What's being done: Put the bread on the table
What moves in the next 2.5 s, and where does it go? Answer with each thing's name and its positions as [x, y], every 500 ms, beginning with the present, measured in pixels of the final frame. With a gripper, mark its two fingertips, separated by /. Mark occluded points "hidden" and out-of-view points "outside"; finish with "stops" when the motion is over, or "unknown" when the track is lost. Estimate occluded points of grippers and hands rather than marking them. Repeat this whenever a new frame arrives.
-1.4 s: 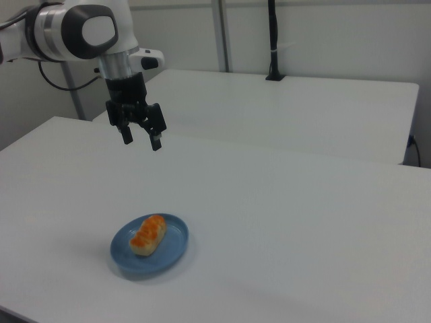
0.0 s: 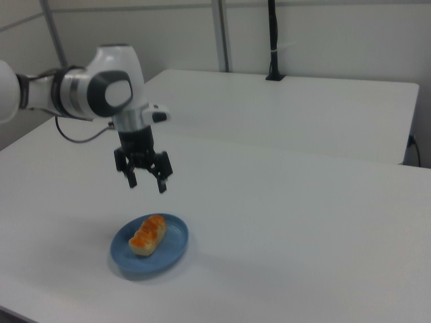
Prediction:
orange-topped bread roll: [148, 235] [148, 235] [175, 231] [218, 225] [258, 219] [264, 217]
gripper: [162, 192]/[135, 187] [159, 230]/[129, 228] [154, 233]/[144, 233] [216, 194]/[205, 193] [262, 222]/[249, 220] [248, 176]/[220, 169]

